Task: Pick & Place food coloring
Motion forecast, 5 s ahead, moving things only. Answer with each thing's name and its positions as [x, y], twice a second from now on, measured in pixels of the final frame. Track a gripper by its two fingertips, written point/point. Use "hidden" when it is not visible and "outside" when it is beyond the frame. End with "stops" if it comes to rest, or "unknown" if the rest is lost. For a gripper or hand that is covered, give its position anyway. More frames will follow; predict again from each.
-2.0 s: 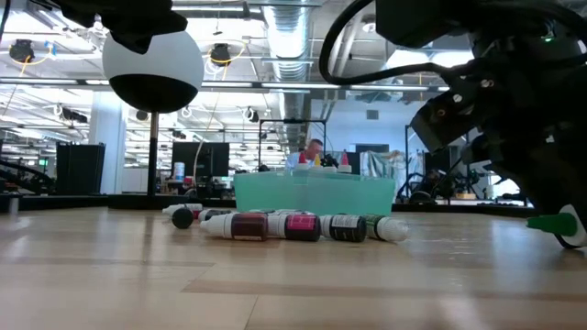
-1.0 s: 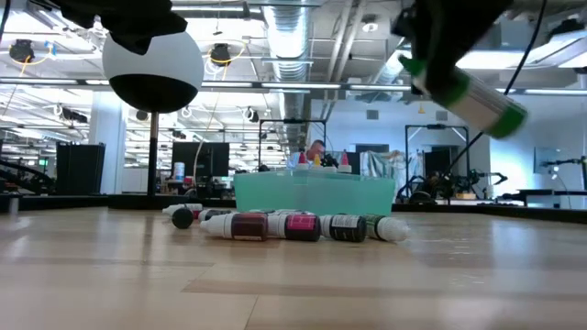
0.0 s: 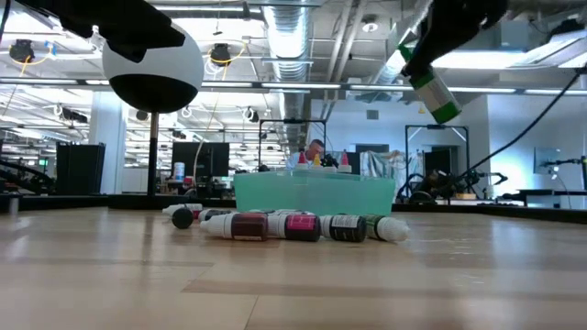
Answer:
green squeeze bottle: [433, 90] [404, 106] [375, 122] [346, 138] [337, 162] [332, 181] stops
robot's left gripper: [183, 38]/[170, 26] [190, 45]/[183, 36] [194, 57]/[189, 50] stops
robot's right gripper: [406, 74]/[404, 75] [396, 84]/[395, 86] [366, 95]/[366, 97] [335, 116]/[338, 118] [326, 145]/[331, 146] [320, 154]/[326, 155] [322, 154]/[328, 156] [321, 158]/[327, 159] stops

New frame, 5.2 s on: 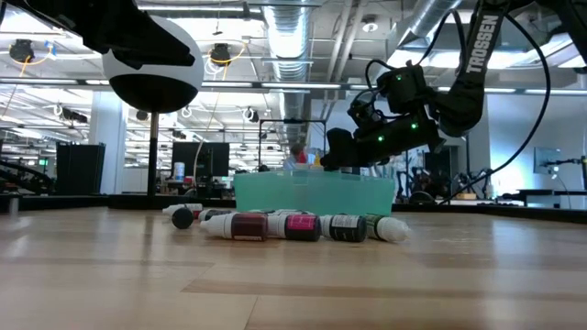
robot's left gripper: [193, 60]/[188, 54] [193, 60]/[188, 54] [193, 60]/[188, 54] [193, 60]/[188, 54] [193, 60]/[188, 54] [192, 60]/[186, 53] [188, 68]/[181, 62] [193, 122]/[184, 121] [195, 174]/[196, 177] [180, 192]/[182, 197] [181, 202]/[183, 205]
robot's right gripper: [321, 162]/[329, 162] [320, 161]/[328, 162] [320, 155]/[328, 156] [318, 139]/[326, 141] [322, 91]/[330, 92] [327, 71]/[329, 73] [348, 82]/[342, 87] [390, 88]/[372, 97] [397, 107]/[378, 115] stops

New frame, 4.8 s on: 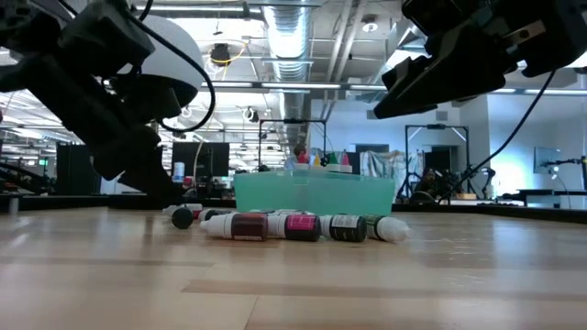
small bottle with red label: [183, 212] [183, 212] [183, 212] [184, 212] [172, 210] [140, 205] [108, 200] [77, 200] [46, 206] [30, 210] [29, 212]
robot's left gripper: [179, 200]/[182, 203] [181, 204]/[184, 208] [189, 215]/[191, 220] [184, 223]/[185, 226] [182, 225]/[182, 228] [161, 199]/[157, 201] [112, 191]/[107, 191] [41, 189]/[34, 188] [20, 203]/[11, 203] [40, 204]/[29, 204] [68, 194]/[53, 193]

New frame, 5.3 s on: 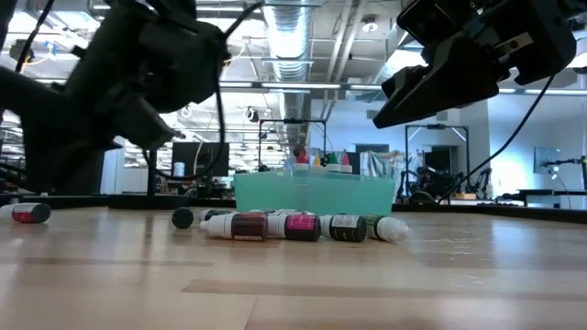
small bottle with red label: [25, 213] [26, 213] [25, 213] [49, 205] [185, 164] [302, 149] hidden hidden hidden hidden hidden
robot's left gripper: [44, 183]/[24, 185] [37, 196]/[15, 200] [12, 218]/outside [35, 215]/[24, 217] [195, 173]/[189, 175] [318, 156]/[316, 157] [345, 151]/[345, 153] [295, 160]/[296, 163] [288, 164]/[289, 169] [280, 128]/[279, 131] [234, 72]/[230, 68]
robot's right gripper: [395, 118]/[377, 125] [394, 117]/[376, 124] [394, 117]/[377, 124] [394, 117]/[377, 125] [412, 131]/[394, 137] [441, 144]/[429, 148] [438, 141]/[426, 146] [437, 140]/[425, 145] [435, 138]/[422, 143] [417, 136]/[405, 141] [386, 147]/[376, 156]

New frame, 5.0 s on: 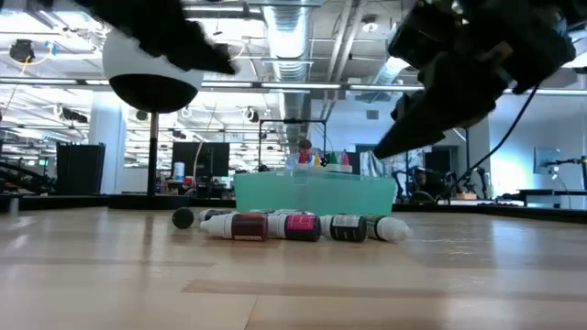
small bottle with dark green label: [382, 228] [382, 228] [382, 228] [401, 228] [433, 228] [422, 225] [417, 225] [402, 216] [364, 177] [332, 147] [329, 154]
robot's left gripper: [234, 72]/[230, 68] [219, 78]/[213, 74] [220, 75]/[214, 70] [220, 76]/[214, 71] [220, 76]/[213, 72] [220, 75]/[214, 71] [220, 75]/[214, 71] [220, 75]/[214, 71] [220, 76]/[213, 72] [219, 78]/[212, 73] [216, 83]/[209, 79]
robot's right gripper: [386, 147]/[376, 156] [362, 169]/[362, 173] [369, 199]/[370, 202] [380, 231]/[378, 230] [397, 243]/[386, 235] [432, 230]/[419, 223] [420, 235]/[410, 228] [406, 224]/[402, 222] [362, 182]/[360, 179] [325, 142]/[326, 139] [333, 157]/[335, 155]

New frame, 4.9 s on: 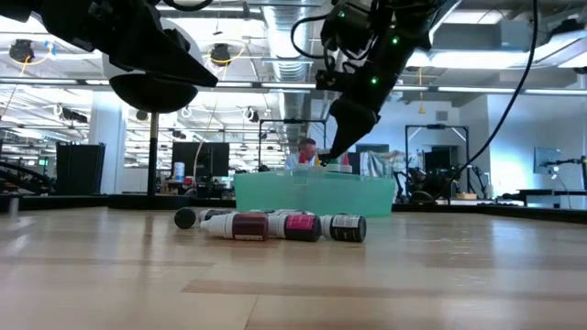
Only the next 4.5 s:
small bottle with lime green label: [186, 218] [186, 218] [186, 218] [186, 218] [185, 218] [181, 217] [181, 217] [182, 216] [183, 209] [216, 168]
robot's left gripper: [216, 82]/[209, 78] [215, 85]/[208, 81] [200, 110]/[191, 108] [201, 179]/[186, 183] [201, 209]/[183, 212] [194, 216]/[179, 219] [193, 216]/[178, 219] [187, 219]/[178, 220] [186, 218]/[177, 220] [245, 149]/[239, 152]
robot's right gripper: [333, 156]/[334, 154] [333, 157]/[336, 154] [334, 129]/[335, 126] [378, 95]/[373, 96] [419, 91]/[412, 95] stops

